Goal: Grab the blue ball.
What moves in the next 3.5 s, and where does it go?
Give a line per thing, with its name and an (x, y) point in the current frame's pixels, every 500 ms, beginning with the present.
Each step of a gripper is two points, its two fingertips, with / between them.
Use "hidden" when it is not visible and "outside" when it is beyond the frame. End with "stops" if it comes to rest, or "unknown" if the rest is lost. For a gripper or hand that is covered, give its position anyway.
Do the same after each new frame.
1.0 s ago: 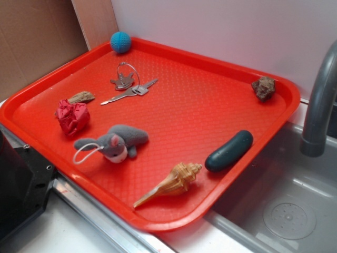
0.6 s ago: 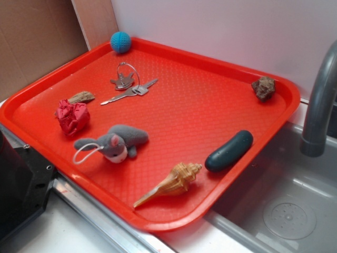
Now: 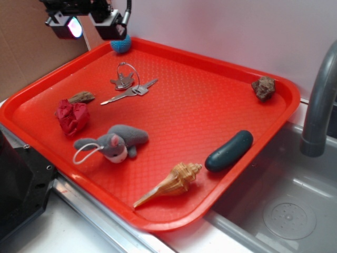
blue ball: (121, 42) (121, 42) (121, 42) (121, 42) (119, 42) (113, 40) (94, 29) (81, 28)
robot's right gripper: (73, 37)/(108, 38) (102, 50)/(135, 45) (95, 47)/(128, 40) (102, 44)/(132, 38) (104, 49)/(133, 45) (106, 48)/(125, 45) (85, 28)/(96, 27) (72, 27)/(81, 27)

